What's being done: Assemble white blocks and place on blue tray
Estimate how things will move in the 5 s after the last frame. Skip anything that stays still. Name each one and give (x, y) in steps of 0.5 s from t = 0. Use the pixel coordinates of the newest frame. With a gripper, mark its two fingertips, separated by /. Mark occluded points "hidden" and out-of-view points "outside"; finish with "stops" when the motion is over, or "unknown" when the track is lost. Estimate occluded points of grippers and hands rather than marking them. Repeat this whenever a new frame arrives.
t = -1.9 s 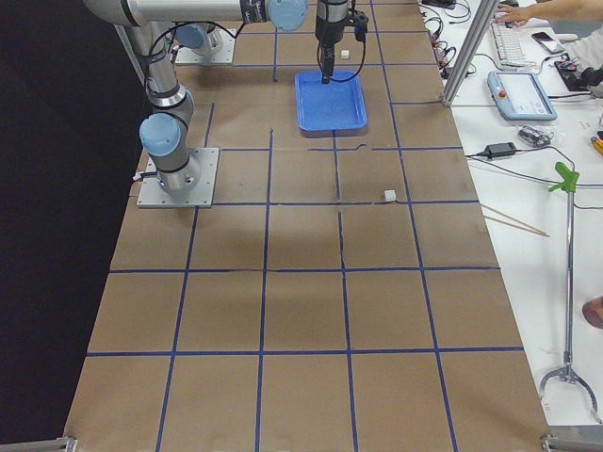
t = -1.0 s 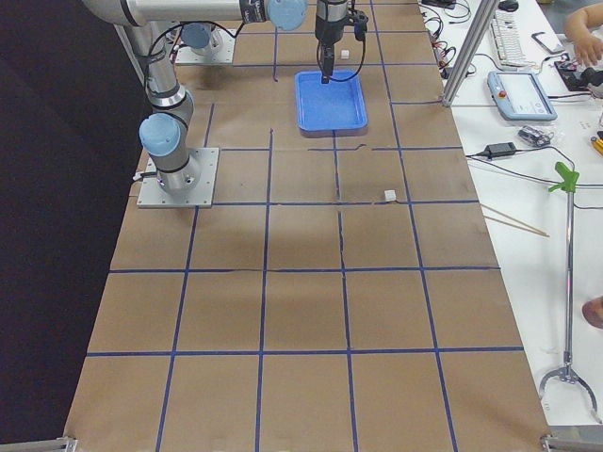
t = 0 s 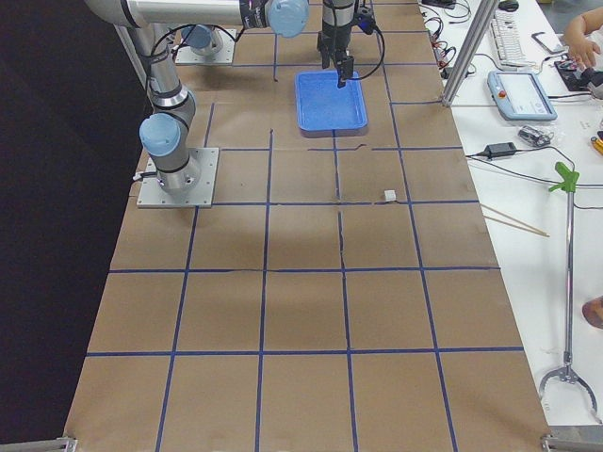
white block: hidden hidden hidden hidden (344, 55) (338, 65) (330, 81) (322, 96) stops
robot's left gripper: (344, 42)/(343, 52) (343, 48)/(341, 57) (343, 51)/(342, 58) (344, 51)/(343, 55) (343, 53)/(340, 57) (341, 62)/(334, 64) (332, 82)/(324, 82) (325, 95)/(317, 95) (327, 97)/(319, 97) (330, 97)/(317, 97) (335, 80)/(315, 82)
robot's right gripper: (326, 70)/(341, 87) (333, 102)/(361, 111) (360, 130)/(391, 128) (385, 156)/(415, 153) (386, 183)/(413, 182) (383, 194)/(408, 192) (380, 195)/(405, 193) (377, 195)/(399, 193) (383, 195)/(394, 194) (387, 192)/(397, 191) (387, 169)/(397, 168)

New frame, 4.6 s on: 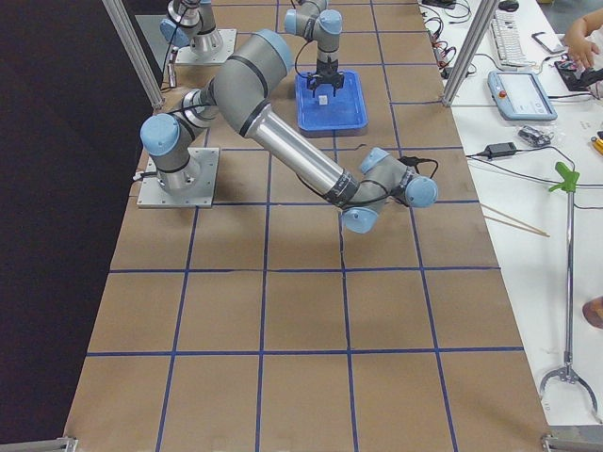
robot's left gripper: (333, 95)/(315, 95) (334, 70)/(314, 72) (324, 18)/(303, 21) outside outside outside outside stops
robot's right gripper: (389, 189)/(399, 187) (383, 162)/(393, 161) (360, 136)/(370, 136) (347, 112)/(356, 112) (334, 95)/(342, 96) (323, 100)/(332, 100) (320, 106)/(328, 105) stops

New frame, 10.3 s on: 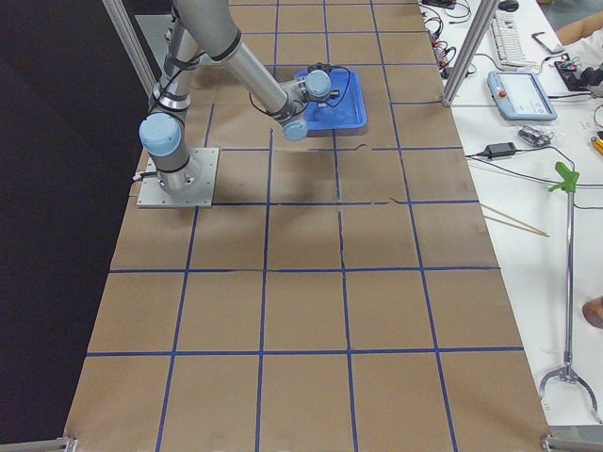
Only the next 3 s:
robot's right gripper: (317, 99)/(327, 99) (316, 94)/(338, 94) (318, 92)/(340, 98) (328, 89)/(347, 103) (336, 83)/(349, 101) (329, 74)/(333, 93) (316, 61)/(318, 79)

